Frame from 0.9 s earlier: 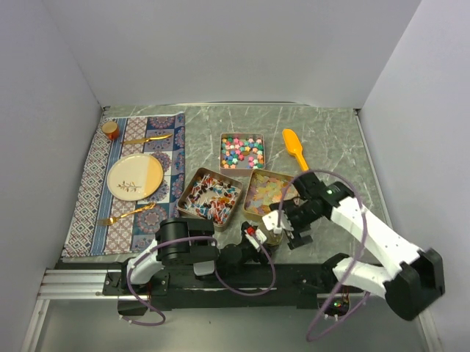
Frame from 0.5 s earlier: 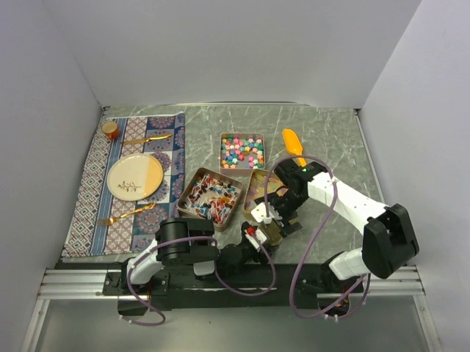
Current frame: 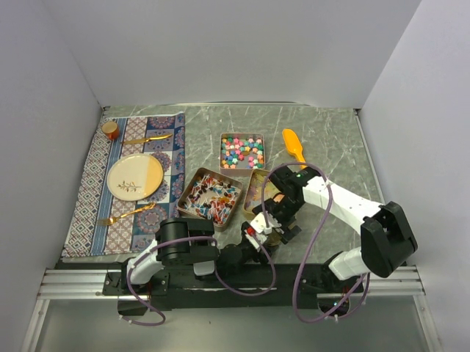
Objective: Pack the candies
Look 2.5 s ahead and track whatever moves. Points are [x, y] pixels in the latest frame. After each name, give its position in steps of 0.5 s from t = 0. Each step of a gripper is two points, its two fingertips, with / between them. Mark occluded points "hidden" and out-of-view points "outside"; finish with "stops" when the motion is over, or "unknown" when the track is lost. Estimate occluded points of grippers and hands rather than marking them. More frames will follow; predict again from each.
robot's left gripper: [262, 230]/[276, 247] [261, 230]/[276, 247] [261, 230]/[275, 247] [261, 229]/[275, 245] [260, 229]/[274, 249] [241, 227]/[256, 248]
robot's right gripper: [281, 240]/[262, 221] [277, 241]/[266, 222] [273, 243]/[269, 222] [285, 238]/[286, 211] [280, 229]/[284, 202] [288, 198]/[307, 177]

